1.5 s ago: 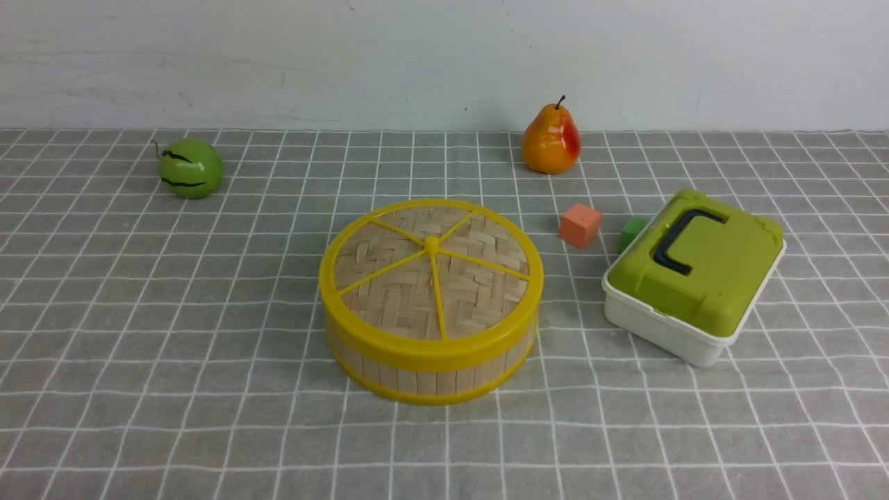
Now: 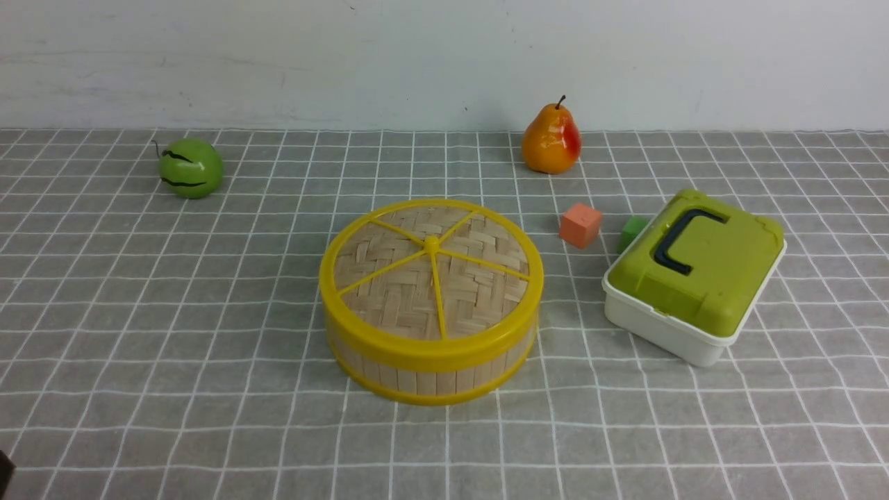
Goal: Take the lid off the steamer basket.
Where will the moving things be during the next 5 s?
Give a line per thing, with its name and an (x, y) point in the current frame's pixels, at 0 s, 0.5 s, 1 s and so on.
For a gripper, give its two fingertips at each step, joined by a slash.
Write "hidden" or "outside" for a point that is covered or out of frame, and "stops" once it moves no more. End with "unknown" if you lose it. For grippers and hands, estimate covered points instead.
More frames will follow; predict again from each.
yellow-rimmed woven steamer lid: (432, 281) (432, 281) (432, 281) (432, 281) (432, 281) (432, 281) (432, 281) (432, 281) (376, 261) (208, 201) (186, 254)
robot's left gripper: outside/(11, 478) outside outside outside (340, 99)/(340, 99) (410, 195)/(435, 205) (420, 231)/(457, 245) (427, 246)/(441, 251) (418, 192)/(430, 195) (146, 25)/(162, 26) (194, 262)/(206, 261)

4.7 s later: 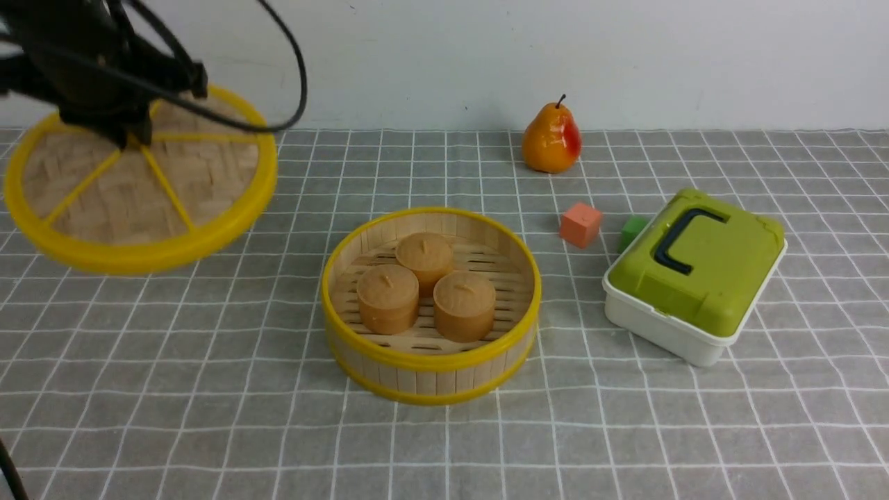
yellow-rimmed woven steamer lid: (140, 178) (217, 306) stops
robot's left gripper: (129, 126)/(145, 127) (208, 276)/(220, 275) (179, 221)/(209, 217) outside outside outside outside outside stops

